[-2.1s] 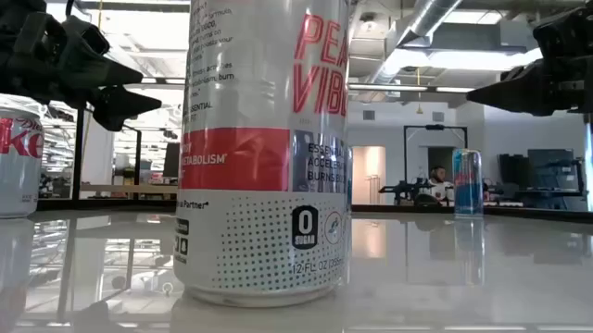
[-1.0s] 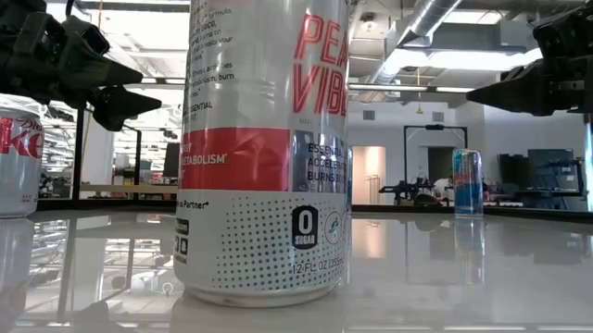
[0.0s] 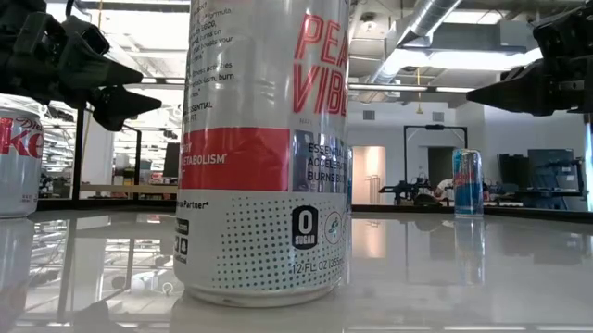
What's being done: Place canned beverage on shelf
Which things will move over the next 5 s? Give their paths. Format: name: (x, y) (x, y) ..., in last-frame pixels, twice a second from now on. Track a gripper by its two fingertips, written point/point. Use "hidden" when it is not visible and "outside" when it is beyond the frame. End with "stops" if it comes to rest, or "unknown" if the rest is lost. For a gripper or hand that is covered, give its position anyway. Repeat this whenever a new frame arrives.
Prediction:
robot's left gripper: (159, 103)/(142, 82) (159, 103)/(142, 82) (158, 104)/(141, 80) (157, 107)/(141, 76) (159, 101)/(144, 70) (159, 82)/(141, 53) (152, 51)/(138, 32) (137, 37)/(132, 31) (126, 30)/(126, 30) (73, 44)/(72, 42) (53, 75)/(26, 56)
robot's right gripper: (466, 101)/(465, 101) (466, 101)/(465, 101) (466, 101)/(465, 101) (466, 101)/(465, 101) (466, 101)/(465, 101) (465, 91)/(464, 91) outside outside outside outside outside

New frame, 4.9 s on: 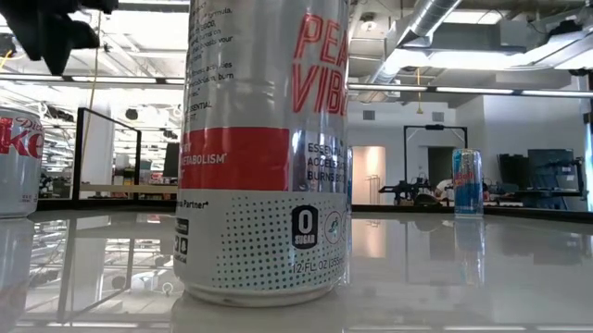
silver Diet Coke can: (10, 163) (10, 163) (10, 163) (10, 163) (10, 163) (59, 145) (141, 116) (150, 143) (149, 150) stops
robot's left gripper: (58, 73)/(39, 60) (63, 82)/(29, 59) (55, 91)/(15, 73) (37, 121)/outside (31, 136)/outside (52, 121)/(15, 111) (145, 97)/(130, 92) (152, 126)/(147, 123) (151, 135)/(144, 131) stops
robot's right gripper: outside outside outside outside outside outside outside outside/(386, 2) (384, 5)/(383, 7) stops

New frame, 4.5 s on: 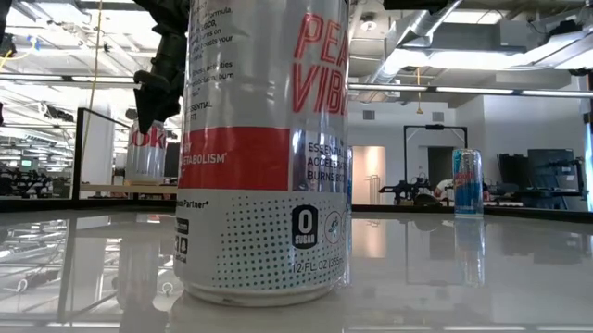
robot's left gripper: (150, 136)/(143, 131) (150, 136)/(145, 132) (150, 135)/(143, 131) (153, 135)/(149, 131) (152, 135)/(148, 131) (165, 121)/(163, 117) (197, 98)/(196, 87) (188, 71)/(184, 65) (166, 118)/(166, 118) (156, 125)/(156, 125) (148, 129)/(148, 129)

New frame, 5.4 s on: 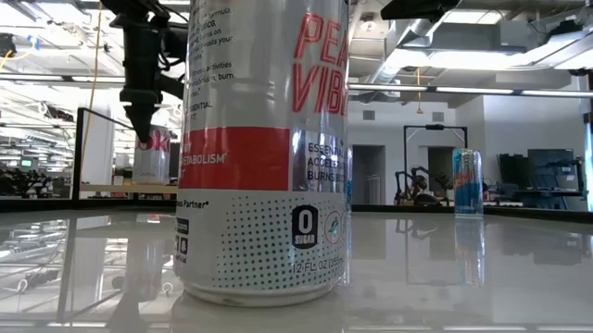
robot's left gripper: (144, 138)/(144, 138) (146, 137)/(146, 137) (147, 137)/(147, 137) (151, 137)/(151, 137) (149, 145)/(149, 145) (152, 135)/(152, 135) (162, 97)/(162, 97) (185, 54)/(185, 54) outside outside outside
robot's right gripper: (380, 15)/(380, 18) (380, 15)/(380, 17) (380, 15)/(380, 17) (380, 15)/(380, 17) (381, 16)/(381, 18) (381, 16)/(381, 18) (380, 16)/(380, 18) (379, 12)/(379, 14) (379, 1)/(379, 5) outside outside

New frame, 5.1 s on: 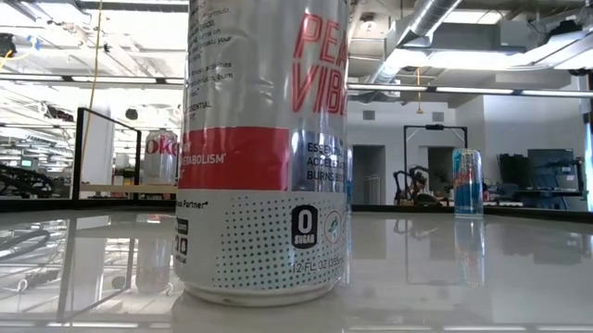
silver Diet Coke can: hidden hidden hidden hidden hidden hidden hidden (524, 118) (416, 152) (410, 175) (408, 176)
robot's right gripper: outside outside outside outside outside outside outside (529, 55)/(534, 81) (420, 111)/(433, 121) (404, 136)/(421, 146) (408, 76)/(421, 90)

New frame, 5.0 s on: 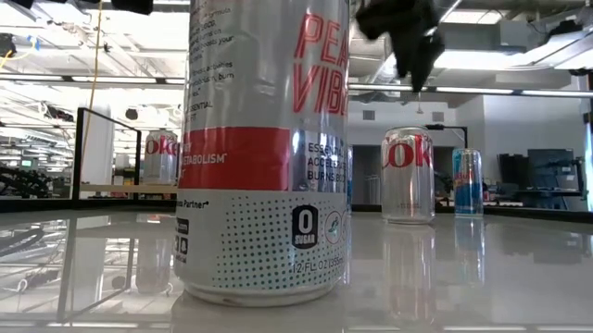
robot's left gripper: outside (123, 1)/(123, 1) (195, 48)/(195, 48) (204, 82)/(204, 82) (202, 87)/(202, 87) (199, 93)/(199, 93) (196, 96)/(196, 96) (196, 95)/(196, 95) (196, 96)/(196, 96) (193, 97)/(193, 97) (194, 124)/(194, 124)
robot's right gripper: (408, 76)/(421, 90) (442, 79)/(459, 85) (457, 102)/(462, 103) (453, 119)/(453, 119) (436, 158)/(437, 158) (376, 182)/(376, 182) (346, 174)/(347, 174) (344, 174)/(344, 174) (306, 197)/(306, 197) (300, 173)/(300, 173) (311, 141)/(312, 142)

